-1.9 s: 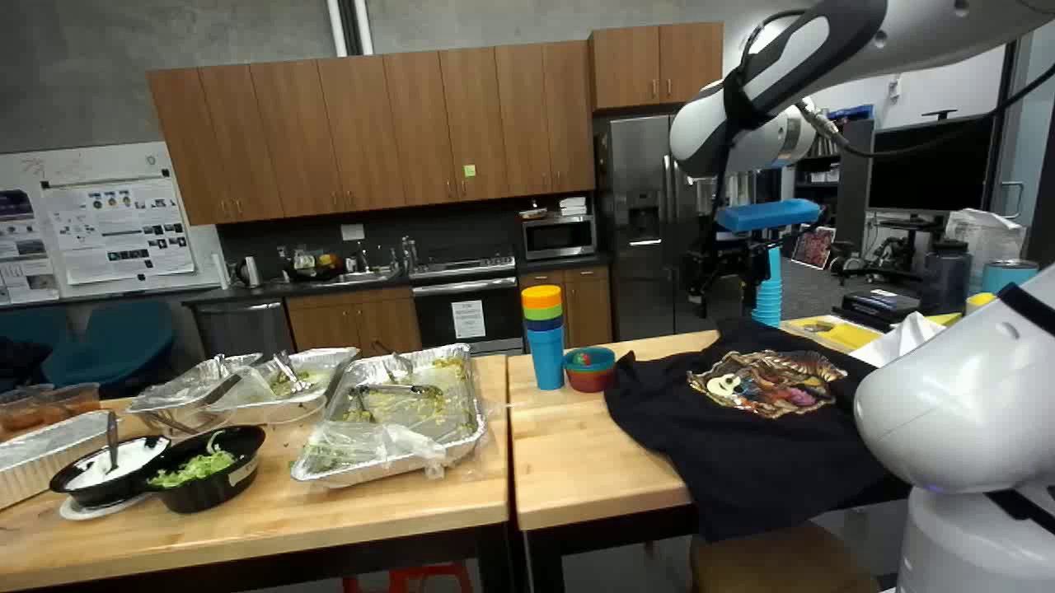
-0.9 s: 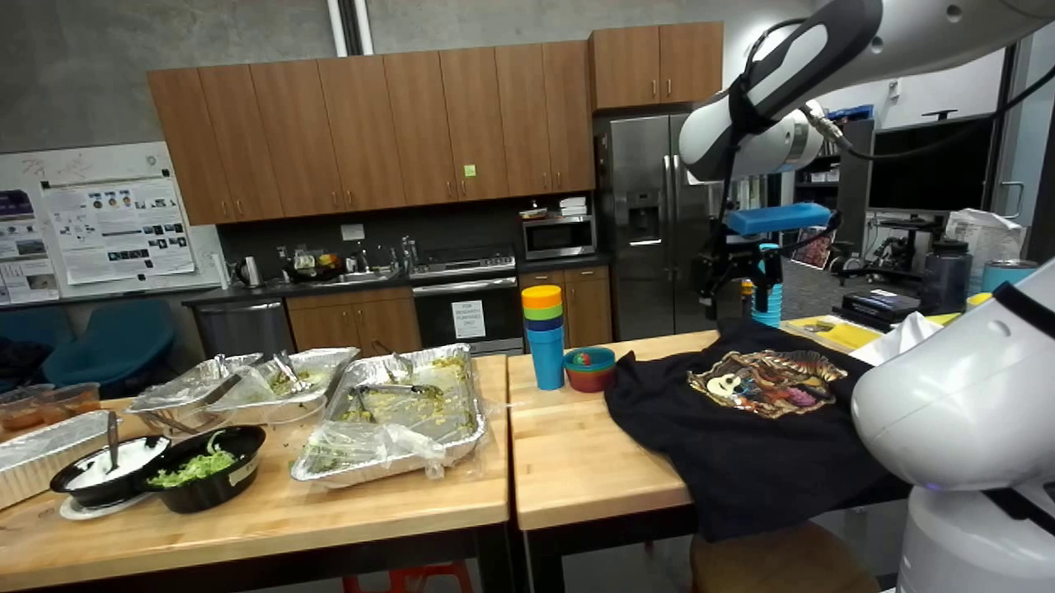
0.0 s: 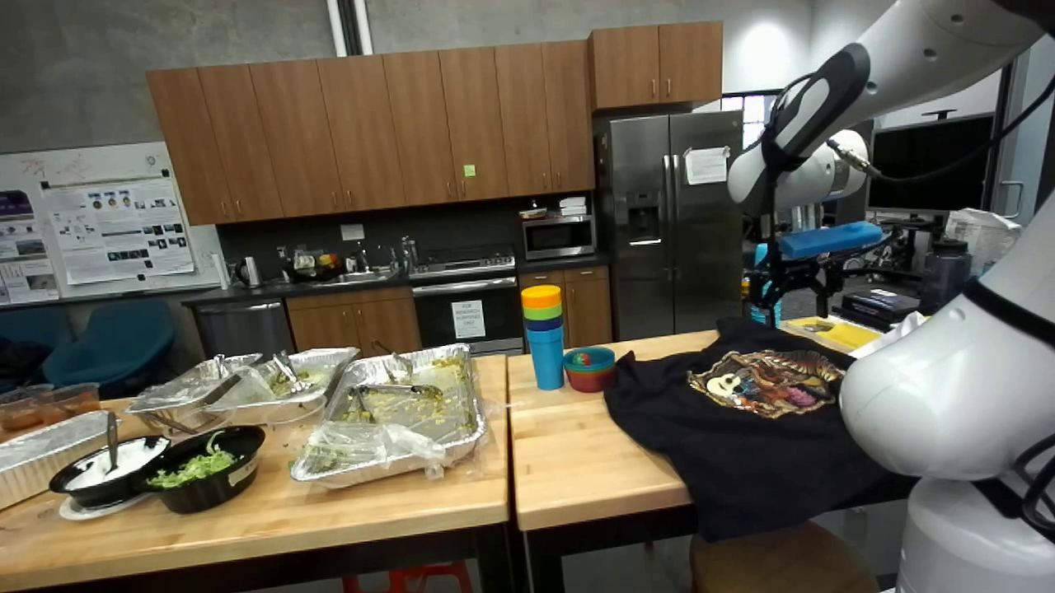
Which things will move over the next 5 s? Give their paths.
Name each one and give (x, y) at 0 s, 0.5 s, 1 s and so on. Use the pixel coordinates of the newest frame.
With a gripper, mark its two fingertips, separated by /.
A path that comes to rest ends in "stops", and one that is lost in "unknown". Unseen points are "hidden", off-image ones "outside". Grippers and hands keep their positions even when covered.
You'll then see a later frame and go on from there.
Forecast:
gripper: (819, 320)/(773, 329) (880, 326)/(835, 343) (949, 327)/(905, 350) (949, 345)/(889, 354) (953, 342)/(890, 348) (956, 350)/(895, 360) (942, 359)/(884, 367) (941, 366)/(885, 375) (955, 371)/(899, 380) (963, 385)/(909, 395) (958, 400)/(931, 406)

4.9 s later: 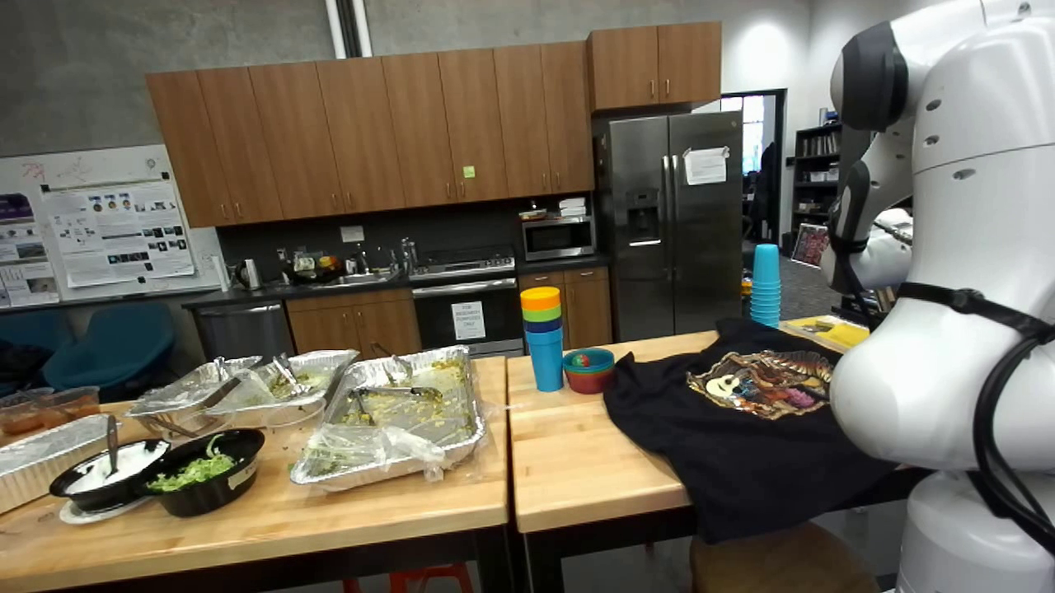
black printed t-shirt: (768, 418) (768, 418) (768, 418) (768, 418) (768, 418) (768, 414) (751, 406) (737, 394) (743, 392) (745, 401) (745, 402)
gripper: (959, 398)/(927, 405) (948, 407)/(947, 407) (950, 401)/(950, 401) (945, 377)/(944, 377) (916, 361)/(915, 361) (862, 319)/(861, 319) (816, 281)/(816, 281) (803, 262)/(803, 262) (795, 260)/(795, 260) (785, 271)/(781, 267) (822, 276)/(797, 266)

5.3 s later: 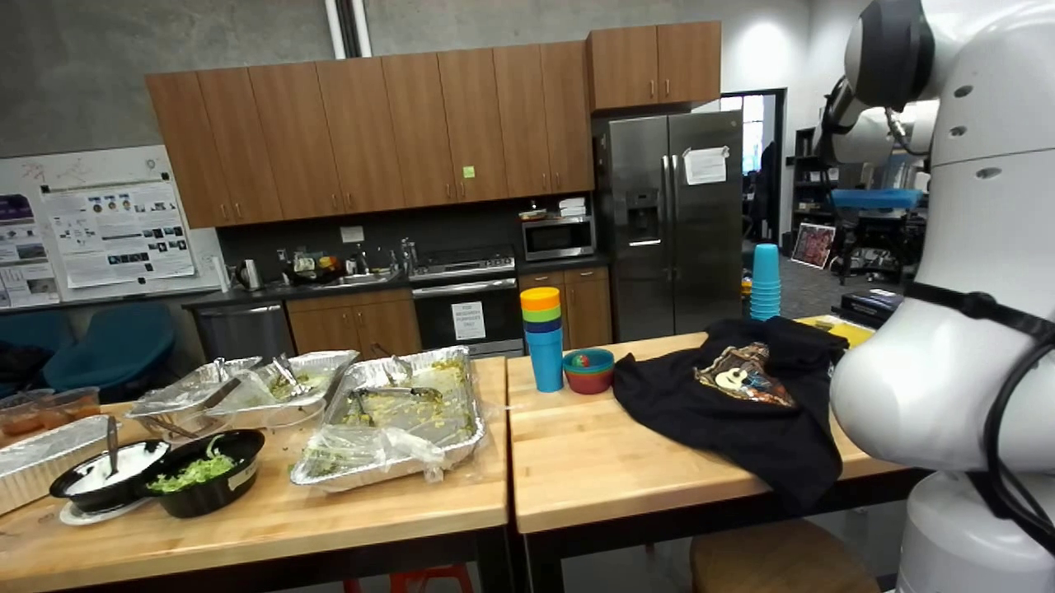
gripper: (894, 285)/(845, 278) (928, 332)/(870, 324) (882, 360)/(833, 340) (847, 356)/(803, 333) (837, 346)/(797, 322) (852, 353)/(811, 331) (837, 360)/(817, 350) (826, 341)/(824, 340) (810, 293)/(808, 292) (772, 268)/(771, 267) (753, 253)/(752, 252)

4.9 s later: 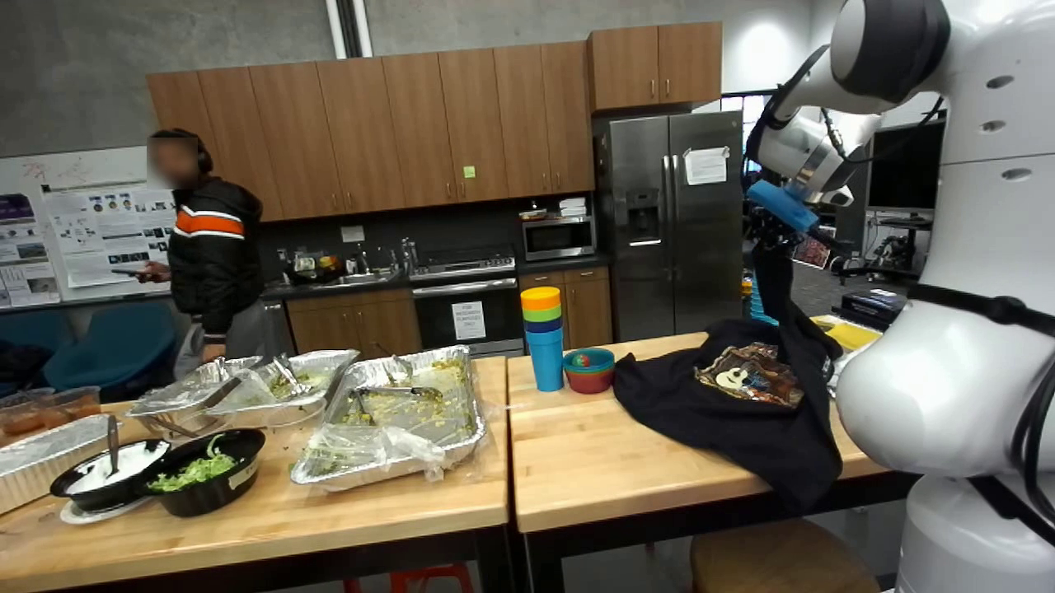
gripper: (756, 256)/(754, 255) (750, 249)/(749, 248) (747, 262)/(745, 261) (740, 280)/(739, 279) (738, 286)/(729, 280) (753, 296)/(727, 283) (831, 302)/(787, 297) (922, 345)/(867, 351) (939, 357)/(883, 367) (928, 358)/(874, 367) (896, 360)/(847, 369)

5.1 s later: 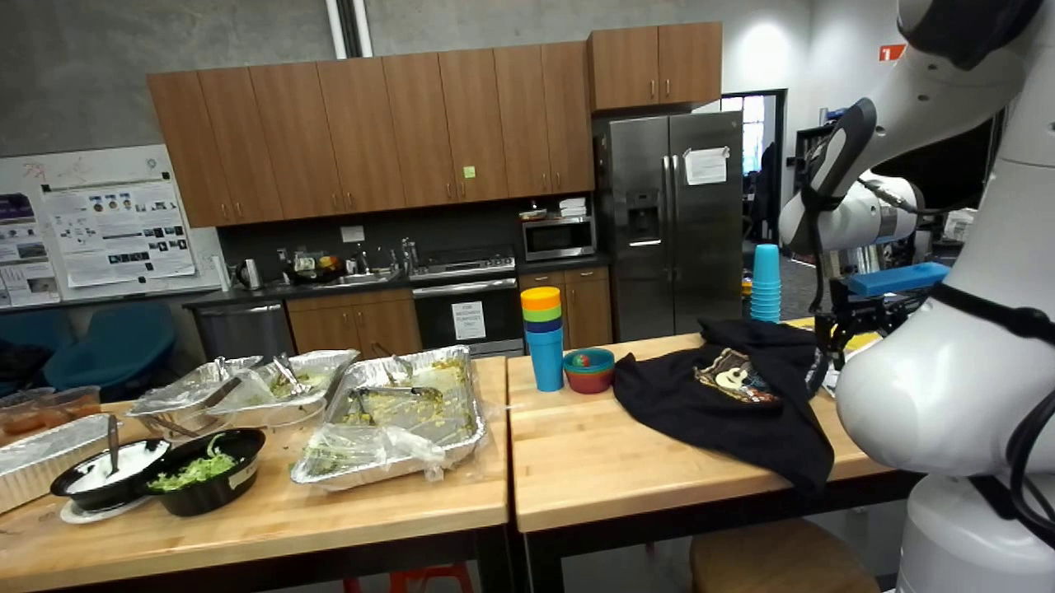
black printed t-shirt: (738, 397) (738, 397) (738, 397) (738, 397) (738, 397) (738, 397) (738, 397) (737, 397) (735, 395) (729, 390) (722, 383)
gripper: (890, 362)/(843, 372) (856, 381)/(810, 385) (846, 389)/(800, 391) (832, 400)/(785, 400) (824, 406)/(777, 406) (808, 411)/(775, 412) (788, 414)/(783, 414) (783, 402)/(780, 402) (776, 387)/(773, 386) (755, 366)/(752, 365) (739, 349)/(737, 348)

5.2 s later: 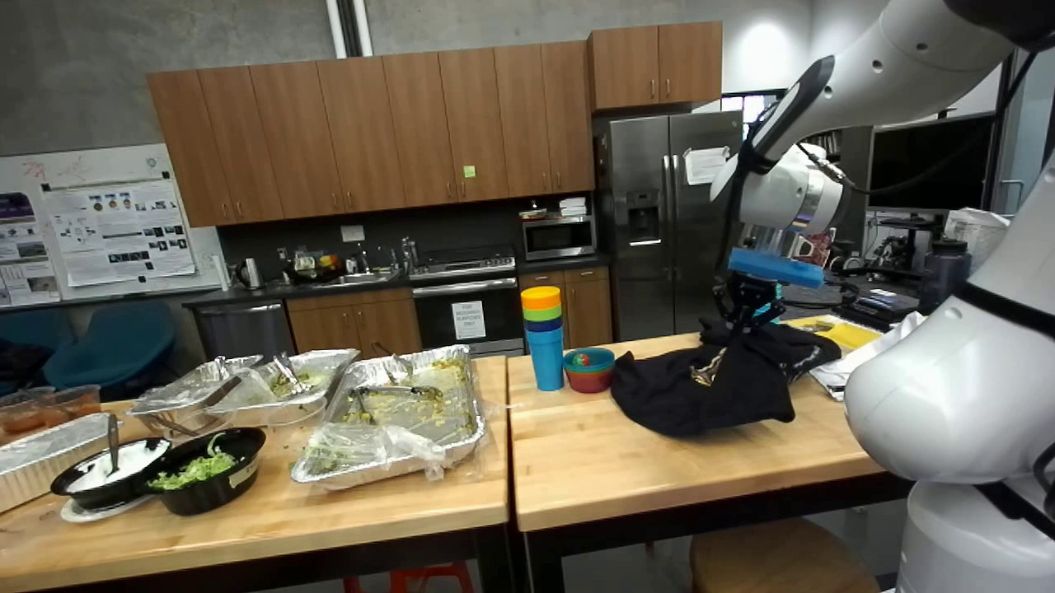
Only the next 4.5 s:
gripper: (733, 344)/(731, 344) (716, 337)/(713, 337) (695, 335)/(693, 334) (683, 337)/(680, 337) (667, 344)/(665, 343) (659, 352)/(654, 351) (679, 350)/(653, 349) (698, 334)/(656, 334) (760, 334)/(714, 340) (797, 363)/(753, 370)

